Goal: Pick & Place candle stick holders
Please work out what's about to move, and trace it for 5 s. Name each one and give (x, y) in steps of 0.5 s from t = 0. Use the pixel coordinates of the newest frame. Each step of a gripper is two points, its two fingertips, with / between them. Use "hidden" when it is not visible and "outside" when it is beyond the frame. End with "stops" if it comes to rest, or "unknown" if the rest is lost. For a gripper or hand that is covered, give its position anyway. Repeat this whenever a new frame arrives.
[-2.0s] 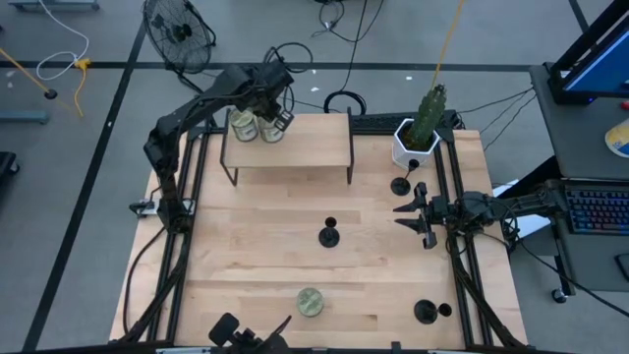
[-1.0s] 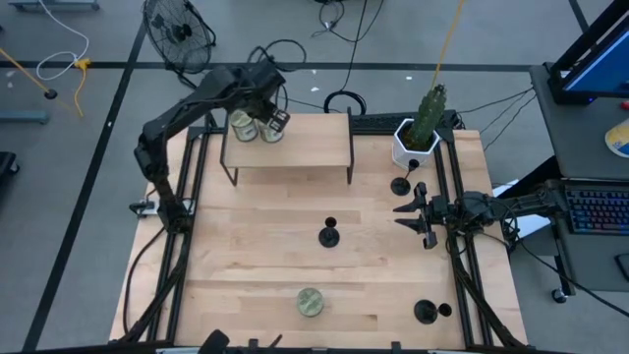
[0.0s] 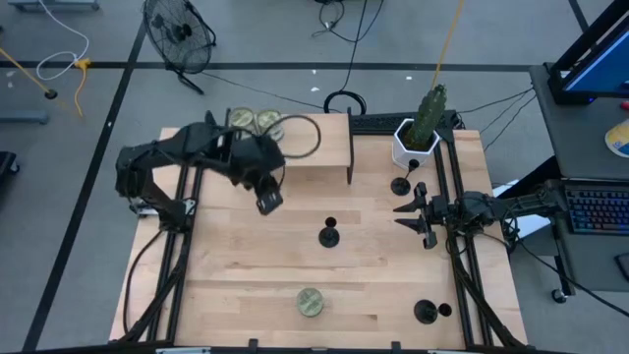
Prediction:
robot's left gripper: (278, 184)/(280, 188) (284, 227)/(286, 232) (292, 264)/(293, 270) (300, 287)/(300, 292) (299, 290)/(300, 296) (301, 277)/(304, 287) (301, 269)/(308, 290) (301, 273)/(307, 294) stops

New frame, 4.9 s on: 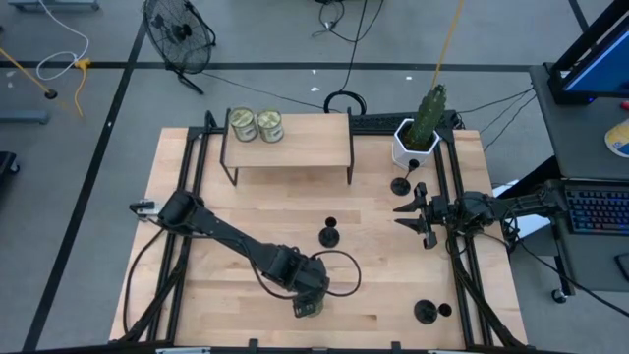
green tin can: (310, 302) (310, 302) (310, 301) (310, 302) (303, 283) (287, 233) (270, 183) (255, 155) (253, 149) stops
robot's left gripper: (303, 276)/(309, 296) (304, 274)/(310, 293) (305, 278)/(309, 289) (307, 282)/(307, 283) (304, 279)/(304, 279) (285, 233)/(285, 233) (251, 173)/(251, 173) (239, 144)/(239, 144) (239, 138)/(239, 138) stops

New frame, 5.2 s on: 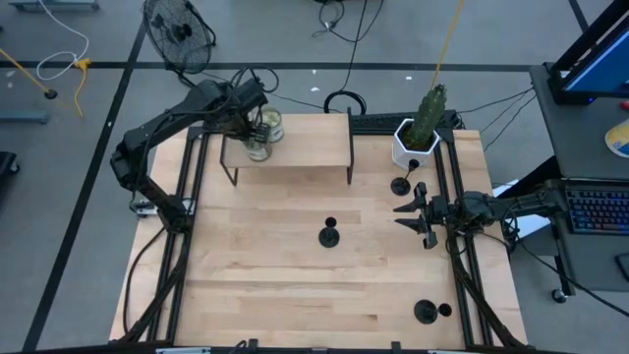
robot's left gripper: (244, 136)/(244, 136) (243, 136)/(243, 136) (242, 135)/(242, 135) (240, 134)/(244, 135) (239, 133)/(244, 134) (235, 120)/(240, 120) (241, 124)/(245, 125) (256, 150)/(259, 153) (275, 173)/(277, 177) (289, 197)/(290, 201) (280, 216)/(281, 220)

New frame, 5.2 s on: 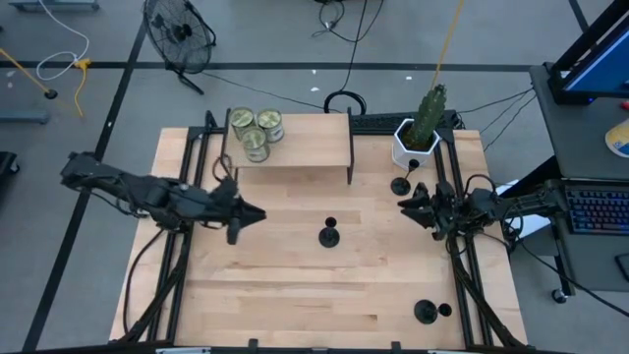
robot's left gripper: (267, 213)/(268, 216) (248, 208)/(248, 212) (244, 210)/(243, 213) (244, 210)/(244, 214) (243, 214)/(243, 218) (243, 214)/(243, 218) (243, 205)/(244, 209) stops
robot's right gripper: (400, 211)/(397, 205) (396, 206)/(394, 200) (389, 197)/(391, 189) (398, 182)/(402, 175) (404, 190)/(412, 182) (411, 189)/(422, 181) (419, 172)/(431, 168) (410, 163)/(423, 160) (414, 156)/(427, 154) (413, 159)/(426, 158) (411, 163)/(425, 161)

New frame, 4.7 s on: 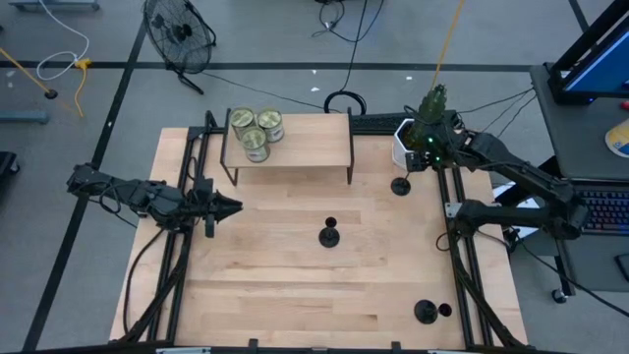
black candlestick holder: (405, 178) (405, 178) (405, 178) (406, 173) (401, 165) (386, 147) (364, 135) (347, 123) (344, 115) stops
robot's right gripper: (414, 161)/(427, 160) (412, 163)/(423, 162) (412, 161)/(417, 160) (412, 159)/(413, 159) (404, 157)/(404, 157) (396, 146)/(396, 146) (388, 123)/(388, 123) (362, 106)/(362, 106) (361, 98)/(361, 98) (362, 98)/(362, 98) (357, 102)/(357, 102)

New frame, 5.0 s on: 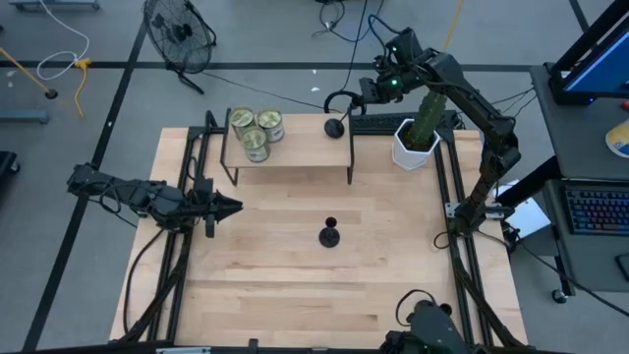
robot's left gripper: (243, 204)/(244, 208) (243, 204)/(244, 208) (243, 204)/(244, 208) (243, 204)/(244, 208) (243, 204)/(244, 208) (243, 205)/(244, 208) (244, 202)/(244, 205) (261, 216)/(260, 219) (288, 230)/(288, 235) (314, 233)/(315, 238) (320, 240)/(321, 243)
robot's right gripper: (357, 102)/(357, 102) (358, 101)/(358, 101) (357, 98)/(358, 98) (355, 96)/(356, 96) (352, 91)/(354, 91) (352, 94)/(354, 94) (396, 123)/(396, 123) (416, 150)/(416, 150) (414, 165)/(414, 165) (417, 173)/(417, 173) (417, 176)/(417, 176)

